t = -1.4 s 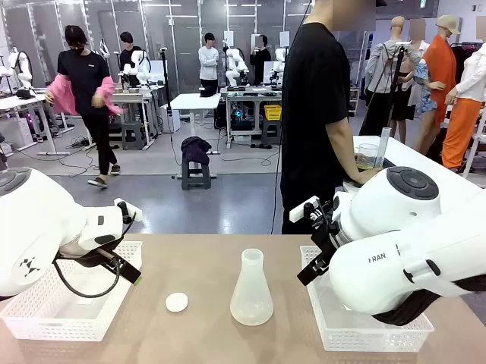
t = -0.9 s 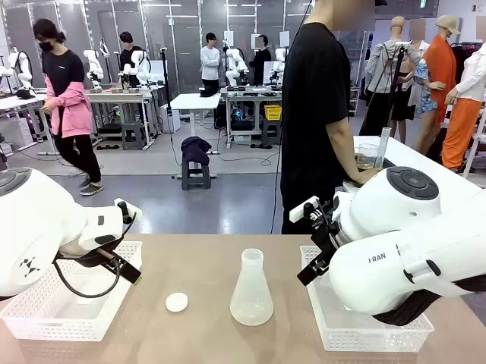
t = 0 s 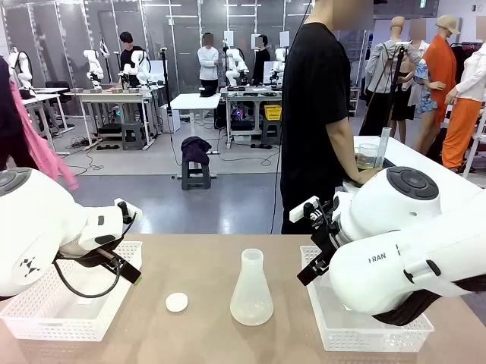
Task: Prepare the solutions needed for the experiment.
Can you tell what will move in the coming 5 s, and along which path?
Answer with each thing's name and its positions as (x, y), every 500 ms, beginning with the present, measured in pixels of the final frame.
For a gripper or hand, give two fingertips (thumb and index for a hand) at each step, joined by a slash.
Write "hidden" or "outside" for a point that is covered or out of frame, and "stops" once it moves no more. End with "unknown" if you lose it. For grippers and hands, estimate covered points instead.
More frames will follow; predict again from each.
clear graduated cylinder: (381, 153) (381, 153) (381, 153) (381, 153) (375, 149) (354, 147) (308, 149) (255, 154) (222, 162) (214, 175) (206, 189)
clear plastic beaker with handle: (368, 157) (368, 157) (368, 157) (368, 157) (368, 156) (365, 154) (343, 155) (296, 163) (269, 173) (270, 191) (272, 209)
hand on the left: (377, 169)/(384, 172) (377, 169)/(384, 172) (377, 169)/(384, 172) (378, 166)/(385, 169) (373, 159)/(380, 164) (352, 155)/(359, 161) (306, 157)/(312, 165) (256, 161)/(258, 174) (228, 170)/(224, 184) (221, 185)/(215, 199) (214, 200)/(207, 215)
hand on the right: (355, 155)/(358, 162) (355, 155)/(358, 161) (355, 155)/(358, 161) (356, 146)/(358, 155) (359, 142)/(358, 151) (360, 140)/(360, 145) (342, 140)/(347, 143) (299, 145)/(307, 150) (276, 154)/(284, 161) (279, 170)/(287, 178) (282, 186)/(291, 196)
robot's left gripper: (137, 282)/(114, 265) (137, 282)/(114, 265) (136, 277)/(115, 267) (115, 269)/(106, 265) (119, 267)/(111, 266) (112, 243)/(111, 254) (91, 216)/(106, 241) (94, 212)/(103, 246) stops
robot's right gripper: (329, 261)/(303, 280) (329, 261)/(303, 280) (318, 254)/(289, 259) (329, 251)/(308, 246) (328, 256)/(310, 249) (328, 243)/(318, 225) (327, 238)/(331, 209) (336, 237)/(341, 209) (336, 240)/(338, 214) (340, 237)/(341, 212) (369, 229)/(364, 220)

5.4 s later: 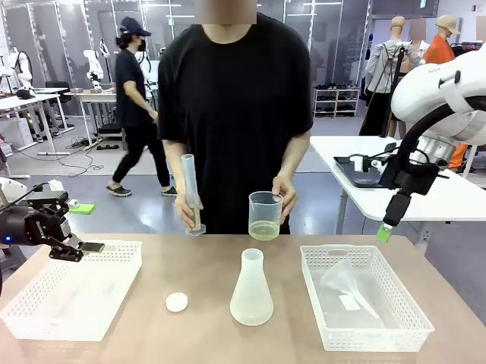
clear graduated cylinder: (191, 196) (183, 199) (183, 202) (192, 202) (200, 202) (206, 202) (206, 203) (204, 202) stops
clear plastic beaker with handle: (265, 215) (259, 214) (254, 214) (256, 215) (261, 215) (265, 215) (266, 215) (264, 215) stops
hand on the left: (201, 208)/(194, 224) (193, 211)/(187, 228) (193, 212)/(186, 229) (203, 212)/(197, 228) (211, 209)/(206, 227) (216, 206)/(210, 227) (215, 207)/(210, 228) (213, 206)/(208, 227) stops
hand on the right: (275, 192)/(285, 202) (268, 190)/(277, 199) (261, 188)/(271, 198) (262, 188)/(274, 199) (267, 189)/(279, 199) (271, 188)/(284, 199) (272, 188)/(285, 199) (270, 188)/(283, 199) stops
robot's right gripper: (384, 234)/(381, 239) (383, 234)/(380, 237) (358, 230)/(366, 242) (346, 238)/(359, 251) (339, 241)/(356, 254) (335, 251)/(355, 264) (340, 263)/(364, 273) (339, 269)/(359, 277) (344, 272)/(352, 274) (350, 271)/(351, 271) (351, 270)/(352, 270)

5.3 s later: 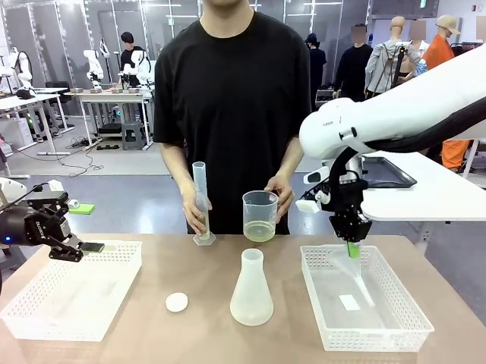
clear plastic funnel: (351, 268) (348, 235) (348, 216) (346, 216) (320, 206) (276, 190) (250, 187) (238, 194) (234, 202) (236, 205) (236, 207)
robot's right gripper: (353, 257)/(354, 258) (351, 225)/(352, 226) (352, 207)/(353, 208) (352, 211)/(352, 212) (326, 203)/(326, 204) (284, 182)/(285, 184) (258, 181)/(258, 182) (243, 192)/(244, 194) (242, 200)/(243, 201) stops

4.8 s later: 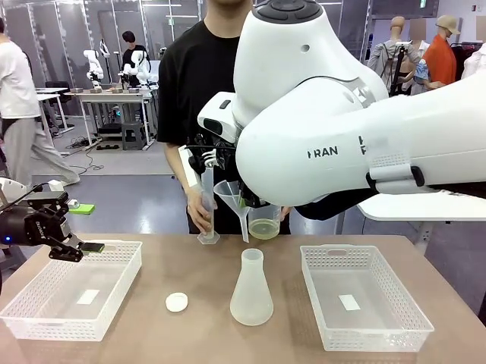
clear plastic funnel: (235, 204) (237, 211) (238, 218) (240, 226) (243, 238) (246, 245) (248, 249) stops
clear graduated cylinder: (207, 204) (207, 204) (206, 205) (205, 205) (204, 206) (203, 206) (204, 207) (204, 209) (204, 210) (202, 211) (199, 210)
hand on the left: (216, 208)/(210, 228) (215, 208)/(210, 229) (215, 209)/(210, 229) (214, 210)/(209, 229) (212, 211)/(206, 231) (211, 212)/(205, 231) (211, 213)/(206, 231) (212, 215)/(207, 233) (212, 216)/(207, 234) (211, 217)/(206, 234) (207, 215)/(202, 232)
robot's right gripper: (243, 201)/(244, 202) (245, 202)/(246, 203) (250, 215)/(250, 216) (248, 226)/(248, 228) (251, 237)/(251, 239) (254, 248)/(254, 249) (255, 250)/(257, 259) (256, 252)/(258, 262) (256, 252)/(258, 261) (256, 252)/(258, 261) (254, 237)/(258, 257)

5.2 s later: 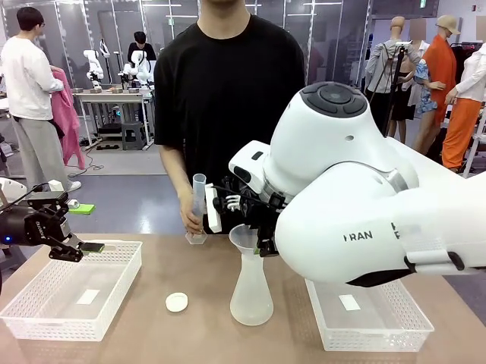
clear graduated cylinder: (197, 209) (191, 206) (195, 200) (198, 201) (201, 206) (199, 206) (199, 205) (200, 201) (202, 195) (204, 192) (204, 192)
hand on the left: (206, 213)/(200, 231) (198, 209)/(192, 224) (193, 192)/(193, 214) (196, 192)/(194, 211) (199, 196)/(196, 213) (200, 195)/(195, 212) (200, 195)/(195, 211) (202, 191)/(197, 208) (204, 185)/(199, 202) (206, 181)/(200, 198) (207, 181)/(200, 199)
hand on the right: outside (292, 167)/(305, 177) (292, 162)/(303, 172) (286, 165)/(297, 170) (279, 171)/(292, 173) (271, 177)/(286, 178) (267, 180)/(282, 179) (263, 182)/(276, 180) (257, 184)/(268, 181) (252, 186)/(261, 182) (255, 183)/(265, 180)
robot's right gripper: (254, 229)/(257, 252) (280, 214)/(282, 238) (351, 230)/(351, 253) (354, 231)/(355, 255) (369, 247)/(360, 262) (369, 265)/(352, 258) (343, 216)/(333, 197) (316, 246)/(308, 227) (326, 256)/(318, 236) (323, 247)/(318, 226) (326, 243)/(326, 220)

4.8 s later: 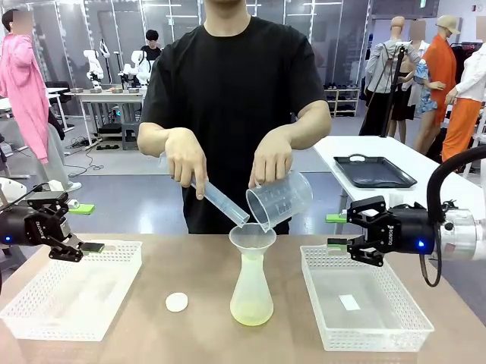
clear graduated cylinder: (204, 191) (205, 193) (206, 195) (201, 195) (200, 195) (208, 199) (244, 196) (297, 214) (320, 238) (325, 241) (329, 243)
clear plastic beaker with handle: (279, 199) (282, 198) (281, 196) (278, 204) (287, 203) (302, 205) (332, 212) (356, 239) (360, 261) (361, 264) (361, 265)
hand on the left: (207, 180)/(200, 198) (207, 182)/(200, 200) (206, 186)/(203, 206) (207, 198)/(206, 216) (207, 197)/(204, 215) (210, 197)/(213, 217) (245, 192)/(252, 210) (299, 209)/(306, 229) (298, 227)/(303, 247) (240, 214)/(241, 227) (206, 206)/(204, 215)
hand on the right: (251, 187)/(260, 183) (260, 178)/(272, 176) (277, 171)/(287, 173) (289, 180)/(296, 187) (294, 179)/(303, 186) (302, 180)/(311, 184) (325, 187)/(337, 189) (352, 212)/(365, 216) (350, 227)/(362, 232) (326, 216)/(336, 221) (312, 210)/(320, 215)
robot's right gripper: (327, 241)/(326, 219) (325, 244)/(325, 221) (326, 243)/(326, 221) (326, 243)/(326, 221) (326, 243)/(326, 221) (322, 239)/(321, 217) (316, 213)/(306, 198) (310, 217)/(298, 209) (315, 214)/(303, 206) (300, 215)/(286, 213) (301, 216)/(285, 216)

